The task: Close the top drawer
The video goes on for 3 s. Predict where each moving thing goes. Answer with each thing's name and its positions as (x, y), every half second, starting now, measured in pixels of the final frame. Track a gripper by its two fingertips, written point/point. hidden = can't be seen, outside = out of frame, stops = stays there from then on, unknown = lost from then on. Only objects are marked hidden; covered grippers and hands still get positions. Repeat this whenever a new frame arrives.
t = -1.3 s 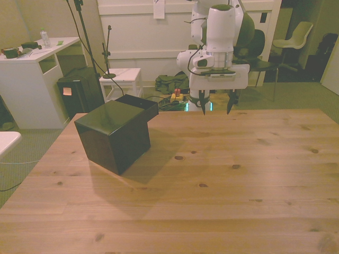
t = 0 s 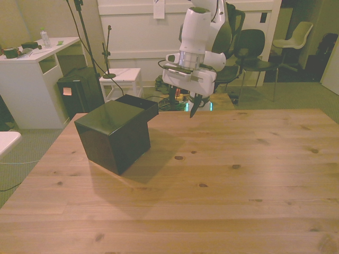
black top drawer: (127, 114) (127, 114) (127, 114) (127, 114) (122, 117) (116, 121) (112, 123)
gripper: (174, 108)/(191, 115) (167, 106)/(182, 113) (163, 105)/(178, 112) (162, 105)/(171, 109) (158, 107)/(161, 109) (152, 112)/(152, 112) (148, 115)/(148, 115)

